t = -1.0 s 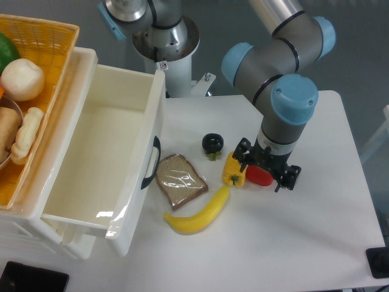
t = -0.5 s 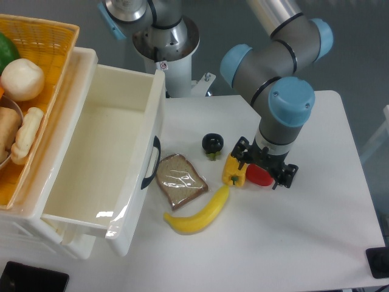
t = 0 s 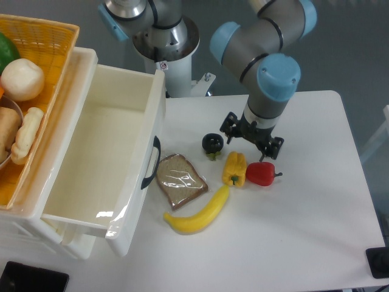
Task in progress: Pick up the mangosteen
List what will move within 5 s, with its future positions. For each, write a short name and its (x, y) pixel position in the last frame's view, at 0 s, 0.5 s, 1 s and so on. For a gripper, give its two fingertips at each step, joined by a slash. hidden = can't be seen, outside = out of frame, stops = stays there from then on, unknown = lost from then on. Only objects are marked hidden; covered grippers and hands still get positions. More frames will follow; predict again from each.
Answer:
dark purple mangosteen: (213, 145) (213, 145) (213, 145) (213, 145) (213, 145) (213, 145) (213, 145) (217, 146) (229, 147) (245, 157) (261, 172)
gripper: (260, 158)/(230, 142) (244, 147)/(214, 133) (235, 143)/(206, 131) (231, 148)/(203, 137) (228, 152)/(201, 142) (228, 152)/(200, 141) (228, 152)/(202, 141) (221, 151)/(214, 148) (231, 146)/(226, 143) (246, 158)/(243, 157) (265, 174)/(265, 174)

